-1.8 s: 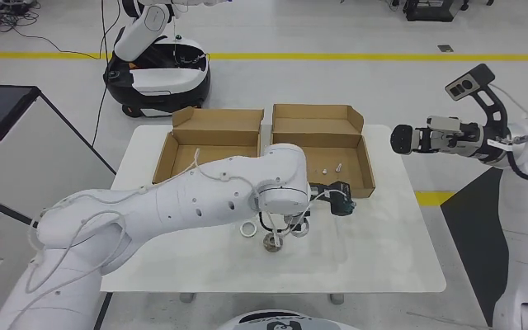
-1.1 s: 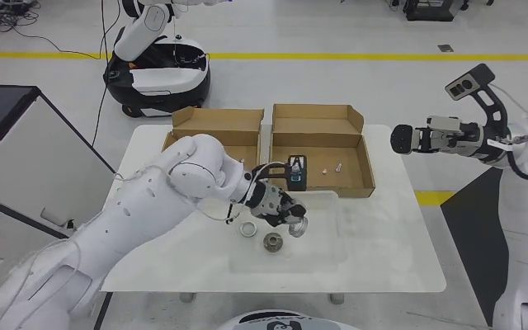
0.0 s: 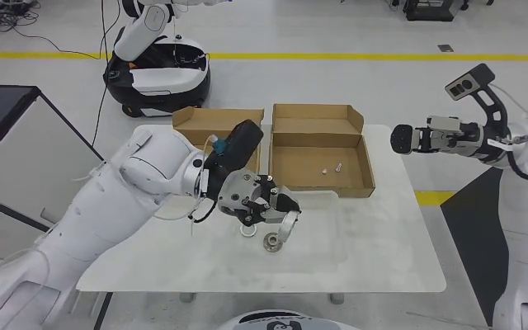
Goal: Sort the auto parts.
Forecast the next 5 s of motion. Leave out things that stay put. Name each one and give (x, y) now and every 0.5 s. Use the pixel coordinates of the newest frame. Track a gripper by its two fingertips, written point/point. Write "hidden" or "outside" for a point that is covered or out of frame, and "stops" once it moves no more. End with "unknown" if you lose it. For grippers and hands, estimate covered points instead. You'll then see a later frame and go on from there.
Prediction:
silver metal ring: (287, 226) (282, 222) (196, 193) (172, 164) (128, 123) (177, 121) (145, 130) (166, 134) (187, 137) (142, 133) (152, 131)
robot's left gripper: (300, 216)/(299, 217) (302, 208)/(301, 209) (238, 180)/(237, 182) (217, 157)/(215, 159) (163, 95)/(161, 97) (200, 100)/(199, 101) (172, 105)/(171, 107) (164, 108)/(162, 110) (213, 119)/(211, 121) (170, 110)/(168, 112) (170, 110)/(168, 112)

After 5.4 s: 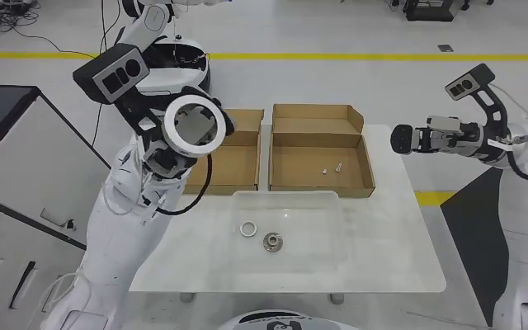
silver metal ring: (194, 125) (221, 101) (242, 84) (240, 99) (234, 118) (232, 118) (225, 129) (224, 138) (225, 147) (228, 156) (229, 163)
robot's left gripper: (217, 107)/(216, 108) (269, 111)/(268, 112) (248, 72)/(248, 72) (240, 98)/(240, 99) (231, 117)/(231, 117) (230, 115)/(230, 116) (219, 127)/(220, 128) (216, 139)/(216, 140) (221, 149)/(222, 149) (225, 159)/(225, 159) (224, 163)/(225, 163)

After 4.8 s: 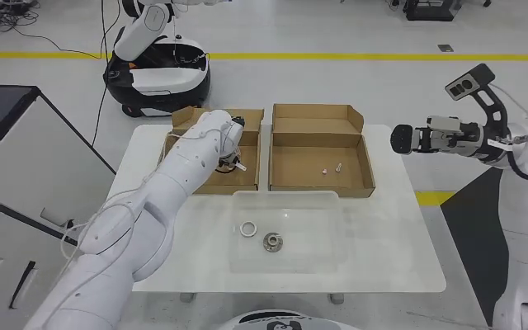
robot's left gripper: (225, 162)/(225, 162) (219, 161)/(228, 166) (204, 147)/(238, 159) (200, 121)/(239, 138) (220, 130)/(251, 163) (232, 144)/(256, 186) (234, 146)/(258, 188) (257, 177)/(274, 225) (258, 198)/(270, 248) (264, 208)/(273, 259) (268, 217)/(273, 263)

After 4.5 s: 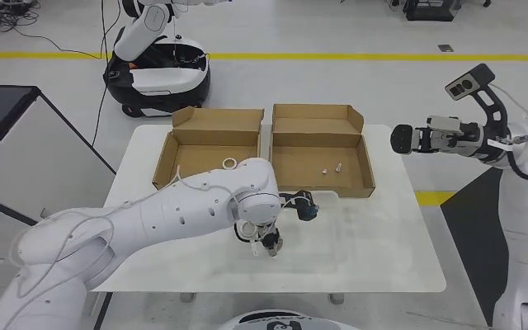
metal flange with four holes: (273, 242) (273, 242) (273, 242) (273, 242) (273, 242) (273, 242) (275, 241) (279, 228) (286, 215) (293, 212) (300, 212)
robot's left gripper: (264, 208)/(273, 259) (268, 217)/(273, 263) (270, 226)/(273, 260) (270, 230)/(272, 254) (271, 231)/(273, 255) (271, 230)/(274, 254) (272, 239)/(272, 245) (280, 225)/(280, 231) (278, 206)/(279, 212) (297, 211)/(297, 217) (303, 211)/(301, 217)

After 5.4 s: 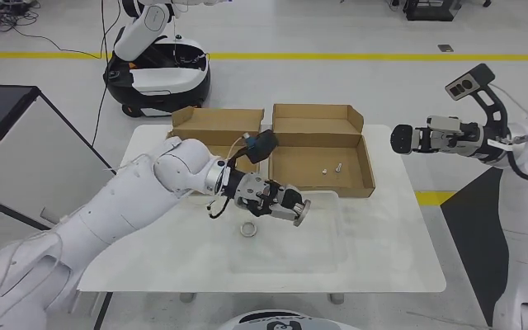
metal flange with four holes: (301, 212) (311, 223) (314, 229) (314, 229) (314, 229) (308, 227) (289, 216) (249, 178) (217, 156) (234, 160) (191, 153)
robot's left gripper: (301, 209)/(298, 215) (312, 219)/(308, 225) (317, 223)/(311, 230) (317, 223)/(311, 230) (317, 223)/(311, 230) (319, 230)/(311, 238) (299, 213)/(286, 220) (259, 170)/(242, 176) (222, 151)/(201, 157) (253, 158)/(237, 163) (217, 152)/(197, 157)

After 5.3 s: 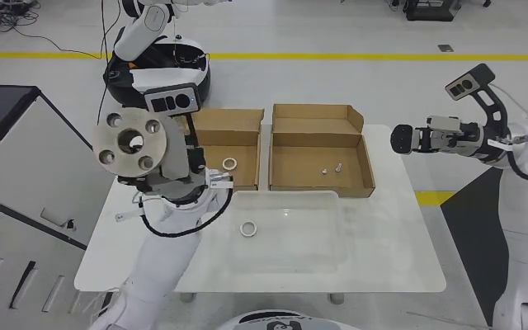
metal flange with four holes: (130, 142) (170, 156) (196, 156) (185, 159) (192, 151) (226, 127) (243, 129) (250, 127) (242, 126) (228, 136) (217, 144)
robot's left gripper: (149, 140)/(127, 144) (184, 154)/(164, 158) (207, 154)/(189, 158) (191, 158)/(172, 163) (192, 158)/(172, 163) (233, 127)/(220, 129) (256, 139)/(251, 141) (248, 123)/(248, 123) (249, 124)/(251, 123) (239, 138)/(243, 137) (210, 148)/(215, 147)

